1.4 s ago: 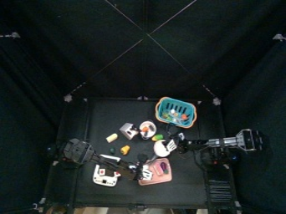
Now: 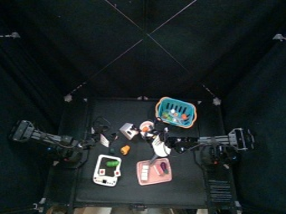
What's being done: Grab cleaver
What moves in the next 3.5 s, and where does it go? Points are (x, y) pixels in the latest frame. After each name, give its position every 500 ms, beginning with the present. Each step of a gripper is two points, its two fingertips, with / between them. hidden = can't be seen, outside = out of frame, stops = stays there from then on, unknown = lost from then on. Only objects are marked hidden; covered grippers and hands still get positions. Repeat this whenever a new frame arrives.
robot's left gripper: (111, 127)/(118, 134) (109, 124)/(114, 133) (107, 124)/(112, 132) stops
robot's right gripper: (143, 139)/(149, 133) (130, 141)/(137, 134) (126, 139)/(133, 133) (126, 137)/(133, 131) (127, 136)/(132, 131) (126, 134)/(131, 130) stops

